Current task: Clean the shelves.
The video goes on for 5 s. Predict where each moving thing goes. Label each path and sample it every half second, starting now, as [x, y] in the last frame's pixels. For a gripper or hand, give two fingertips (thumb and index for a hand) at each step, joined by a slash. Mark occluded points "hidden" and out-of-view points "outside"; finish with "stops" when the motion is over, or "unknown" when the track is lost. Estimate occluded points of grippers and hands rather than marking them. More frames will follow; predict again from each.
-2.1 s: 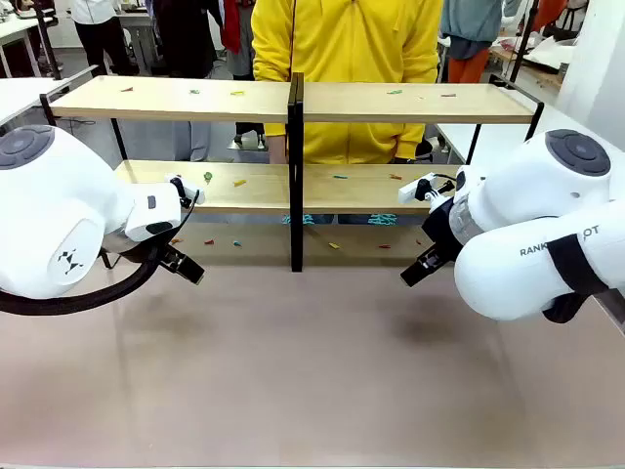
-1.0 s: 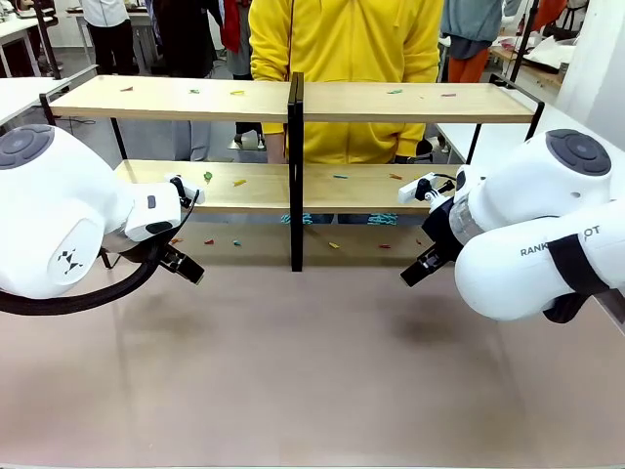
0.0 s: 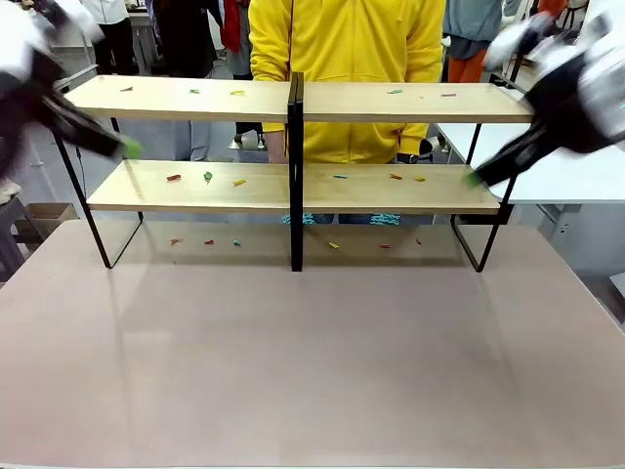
turquoise fluffy duster: [387, 203] [387, 202] [380, 185] [366, 129] [358, 45] [378, 5] hidden [385, 3] [408, 13] [421, 25] [419, 29]
hand on the right: [394, 182]/[395, 194] [394, 181]/[395, 193] [389, 163]/[391, 179] [384, 109]/[383, 127] [375, 32]/[362, 48] outside outside [393, 0]/[381, 3] [391, 7]/[377, 14] [389, 14]/[374, 24] [388, 16]/[373, 27]
robot's left gripper: [135, 153]/[98, 122] [117, 136]/[79, 105] [74, 81]/[30, 56] [65, 57]/[10, 37] [75, 64]/[21, 43] [91, 80]/[40, 58] stops
robot's right gripper: [511, 148]/[468, 177] [525, 139]/[480, 168] [534, 126]/[487, 154] [544, 101]/[492, 126] [550, 94]/[496, 114] [554, 93]/[499, 113] [555, 96]/[500, 115] [551, 97]/[498, 116] [551, 97]/[497, 117] [552, 90]/[495, 99] [555, 77]/[496, 83]

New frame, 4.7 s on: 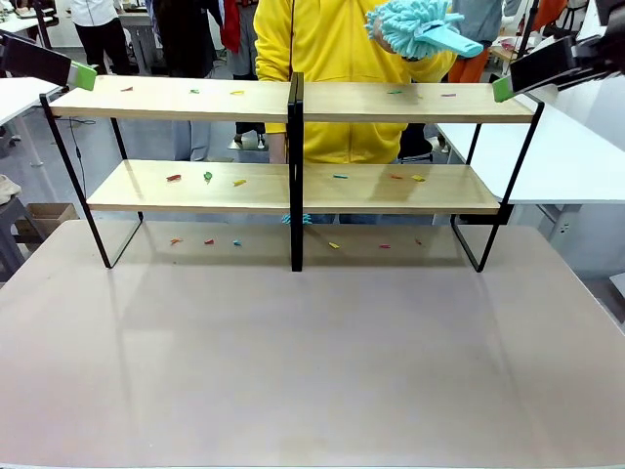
hand on the right: [389, 16]/[374, 26] [387, 16]/[372, 27] [385, 18]/[371, 28] [384, 19]/[370, 29] [383, 19]/[369, 29] [383, 19]/[369, 29] [384, 19]/[371, 29] [386, 20]/[372, 31] [387, 20]/[373, 31] [387, 30]/[374, 41] [382, 79]/[375, 90]
robot's right gripper: [554, 84]/[496, 89] [556, 75]/[497, 81] [556, 76]/[496, 82] [551, 81]/[494, 82] [535, 26]/outside [513, 64]/[483, 10] [464, 61]/[442, 5] [461, 62]/[440, 6] [452, 78]/[430, 24] [438, 68]/[429, 48] [429, 65]/[426, 59]

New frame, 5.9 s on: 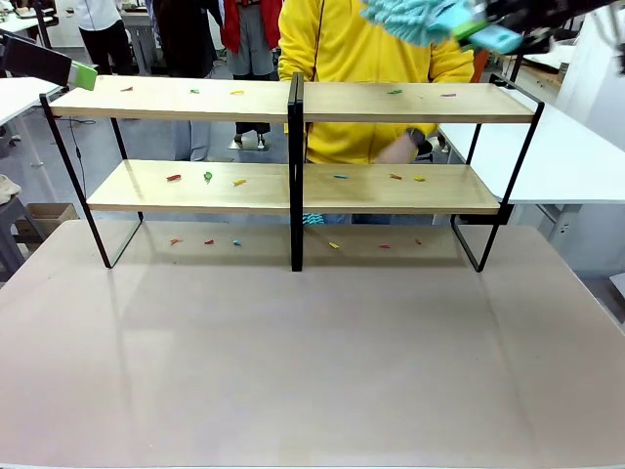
turquoise fluffy duster: [436, 20] [566, 41] [571, 43] [576, 45] [581, 47] [586, 49] [508, 191] [424, 273] [344, 342] [266, 402] [273, 331]
turquoise fluffy duster: [310, 208] hidden hidden hidden hidden [361, 203] [330, 156] [320, 146] [338, 141] [373, 139] hidden
hand on the left: [303, 184]/[296, 193] [287, 215]/[280, 221] [298, 201]/[291, 207] [309, 188]/[301, 193] [320, 174]/[312, 180] [331, 160]/[322, 166] [310, 80]/[301, 90] [320, 84]/[311, 93] [345, 86]/[336, 94] [379, 86]/[371, 95] [405, 90]/[397, 98]
hand on the right: [373, 166]/[377, 179] [383, 217]/[389, 224] [385, 210]/[391, 218] [388, 203]/[393, 213] [390, 196]/[395, 208] [393, 190]/[396, 202] outside [394, 183]/[398, 195] outside outside outside
robot's right gripper: [463, 47]/[460, 39] outside outside outside outside outside outside [469, 380]/[465, 384] [439, 382]/[434, 386] [362, 420]/[358, 426] [349, 367]/[344, 371]

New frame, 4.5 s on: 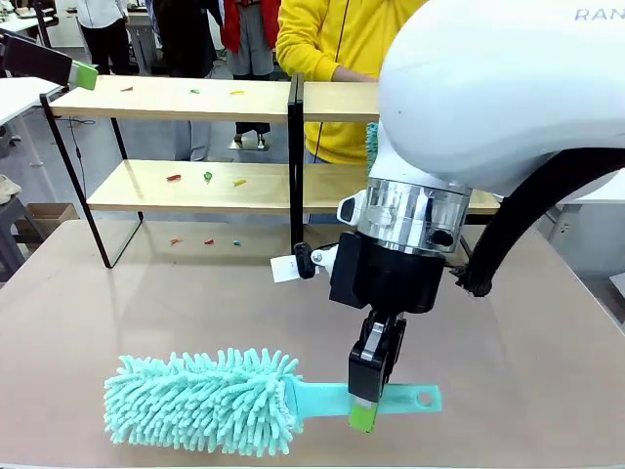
turquoise fluffy duster: [266, 402] [273, 331] [271, 287] [277, 276] [273, 256] [270, 255] [267, 254] [256, 254] [228, 256] [209, 265] [219, 274]
turquoise fluffy duster: [373, 139] hidden [444, 171] [451, 176] hidden hidden hidden hidden hidden hidden hidden
orange paper scrap: [176, 241] [176, 241] [176, 241] [176, 241] [176, 241] [176, 241] [176, 241] [176, 241] [176, 241] [162, 248] [146, 264]
hand on the left: [379, 86]/[371, 95] [405, 90]/[397, 98] outside outside outside outside outside [289, 186]/[282, 195] [281, 186]/[273, 195] [279, 163]/[270, 172] [275, 86]/[264, 96]
robot's right gripper: [362, 420]/[358, 426] [349, 367]/[344, 371] [325, 327]/[319, 329] [321, 311]/[315, 313] [296, 290]/[290, 290] [289, 289]/[283, 289] [285, 289]/[279, 289] [274, 288]/[269, 287] [247, 294]/[242, 294] [239, 304]/[234, 305] [269, 311]/[265, 313]

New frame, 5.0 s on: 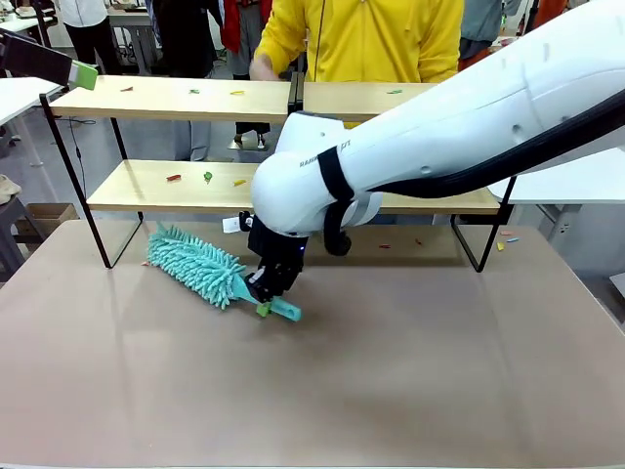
turquoise fluffy duster: [219, 274] [223, 326] [220, 318] [252, 306] [288, 322] [296, 330] [314, 312] [324, 299] [333, 284] [345, 264] [367, 222]
turquoise fluffy duster: hidden [272, 127] [259, 57] [299, 30] [345, 56] [402, 62] [447, 69] [469, 73] [472, 61] [470, 38] [421, 107]
orange paper scrap: [146, 264] [112, 352] [112, 374] stops
hand on the left: [275, 86]/[264, 96] [270, 66]/[263, 78] [245, 26]/[236, 35] outside [353, 20]/[345, 31] [389, 21]/[388, 37] [422, 26]/[423, 45] [438, 31]/[439, 50] [437, 30]/[437, 48] [429, 26]/[430, 41] outside
robot's right gripper: [269, 311]/[265, 313] [306, 336]/[304, 339] [300, 315]/[300, 319] [370, 359]/[372, 362] [395, 375]/[396, 380] [403, 374]/[404, 379] [425, 353]/[427, 357] [430, 353]/[431, 357] [450, 326]/[452, 329] [455, 318]/[457, 322] [457, 315]/[459, 319]

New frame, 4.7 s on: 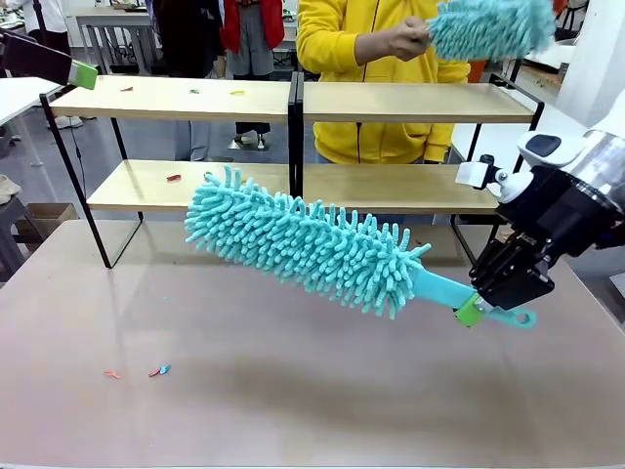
turquoise fluffy duster: [350, 256] [379, 200] [511, 103] hidden [619, 14] [619, 14] [581, 178] [532, 209] [483, 241] [432, 273] [430, 270]
turquoise fluffy duster: [469, 29] [389, 158] hidden hidden hidden [255, 193] [258, 93] [237, 109] [215, 126] [190, 139] [161, 142]
red paper scrap: [174, 178] [174, 178] [174, 178] [174, 178] [174, 178] [174, 178] [174, 178] [171, 178] [168, 179] [158, 179] [121, 185]
green paper scrap: [208, 177] [208, 177] [208, 177] [208, 177] [208, 177] [208, 177] [208, 177] [193, 176] [178, 175] [157, 174] [121, 179]
hand on the left: [426, 24]/[428, 38] outside [277, 210]/[271, 220] [274, 211]/[270, 221] [270, 210]/[265, 221] [252, 152]/[244, 162] [244, 46]/[237, 56] [236, 57]/[227, 66] [227, 68]/[217, 77] [214, 76]/[202, 84] [195, 79]/[182, 87]
robot's right gripper: [457, 316]/[459, 320] [463, 300]/[465, 303] [607, 186]/[607, 191] outside outside outside outside outside [609, 309]/[607, 315] [492, 299]/[488, 303] [492, 298]/[488, 302]

